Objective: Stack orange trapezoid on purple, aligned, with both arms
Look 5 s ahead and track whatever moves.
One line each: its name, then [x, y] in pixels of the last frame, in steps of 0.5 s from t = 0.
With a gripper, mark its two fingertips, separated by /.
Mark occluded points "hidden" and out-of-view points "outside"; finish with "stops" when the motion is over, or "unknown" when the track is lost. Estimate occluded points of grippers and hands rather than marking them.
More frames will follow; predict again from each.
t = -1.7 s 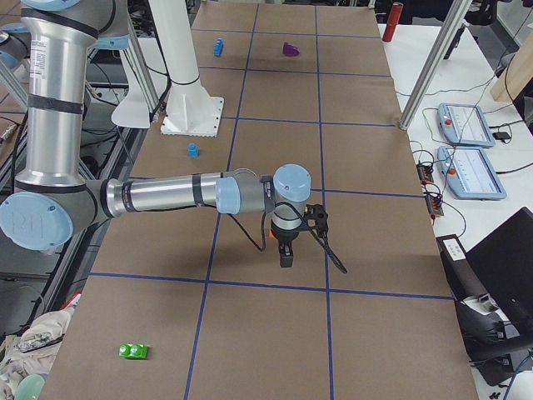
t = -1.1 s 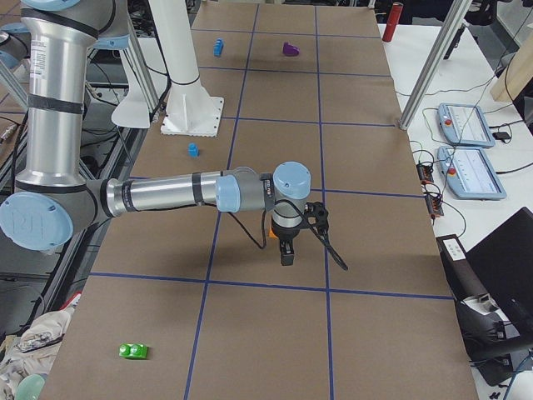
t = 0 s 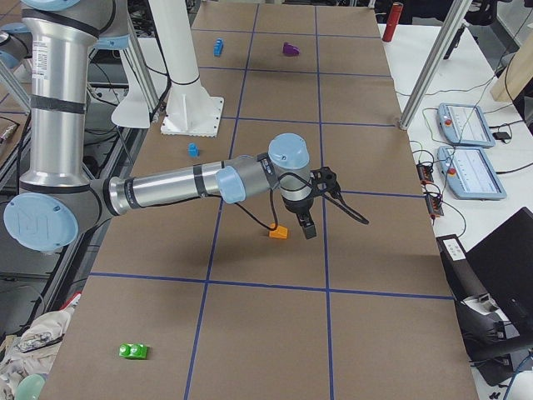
purple trapezoid block: [290, 50] [290, 50] [290, 50] [290, 50] [290, 50] [290, 49] [290, 48] [289, 56] [286, 77] [284, 98] [280, 109]
robot's left gripper: outside outside [304, 10]/[300, 15] [295, 33]/[293, 39] [290, 45]/[288, 51] [288, 49]/[287, 52] [288, 48]/[287, 51] [291, 49]/[290, 52] [286, 74]/[285, 78] [282, 99]/[281, 103] [277, 107]/[276, 112]
robot's right gripper: [299, 211]/[309, 235] [306, 210]/[318, 234] [309, 201]/[322, 224] stops

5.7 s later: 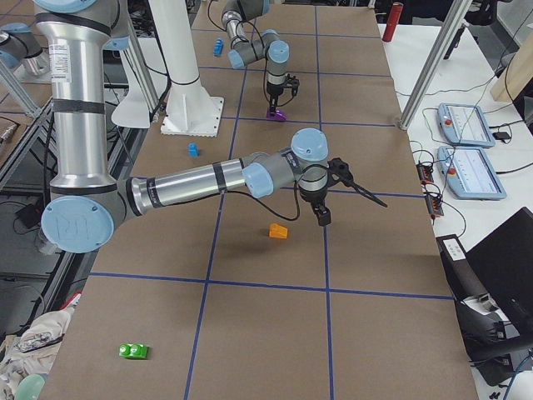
robot's left gripper: [273, 112]/[273, 116] [273, 113]/[272, 118] [273, 113]/[272, 118] [273, 114]/[272, 118] [273, 113]/[272, 119] [273, 111]/[272, 120] [279, 97]/[276, 109] [286, 57]/[281, 68] [300, 30]/[293, 40] [302, 25]/[295, 34] [302, 25]/[295, 34]
robot's right gripper: [309, 201]/[322, 223] [309, 201]/[322, 223] [309, 201]/[322, 223] [309, 201]/[322, 223] [309, 201]/[322, 223] [309, 201]/[322, 223] [309, 198]/[319, 221] [302, 192]/[308, 215] [289, 206]/[291, 228] [279, 218]/[279, 240] [274, 221]/[275, 238]

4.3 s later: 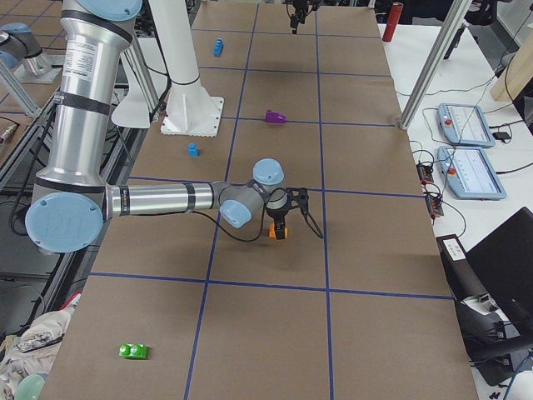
orange trapezoid block: [278, 231] [278, 231] [281, 224] [291, 201] [302, 178] [297, 151] [286, 123] [279, 107] stops
robot's left gripper: [302, 26]/[295, 35] [302, 25]/[295, 34] [302, 25]/[295, 34] [302, 25]/[295, 34] [302, 20]/[295, 30] [304, 7]/[298, 16] outside/[298, 6] stops
robot's right gripper: [282, 215]/[283, 237] [276, 219]/[276, 240] [274, 225]/[275, 233] [280, 214]/[281, 221] [297, 181]/[297, 188] [295, 135]/[295, 141] [281, 106]/[280, 111] [274, 105]/[273, 110] stops

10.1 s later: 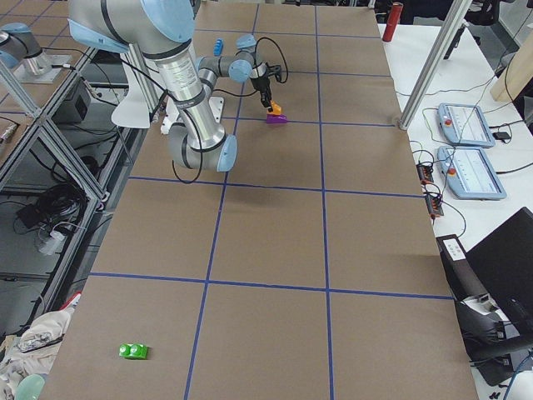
robot's left gripper: outside/[298, 7] outside/[298, 7] outside/[298, 7] outside/[298, 7] [304, 0]/[298, 8] [304, 1]/[297, 8] [304, 1]/[297, 8] [302, 0]/[296, 8] outside outside outside
robot's right gripper: [271, 108]/[271, 112] [271, 109]/[271, 113] [271, 111]/[271, 115] [269, 113]/[269, 117] [269, 114]/[269, 118] [270, 107]/[271, 117] [280, 98]/[280, 110] [304, 112]/[307, 126] [318, 167]/[327, 186] [304, 225]/[314, 251] [289, 243]/[296, 271]

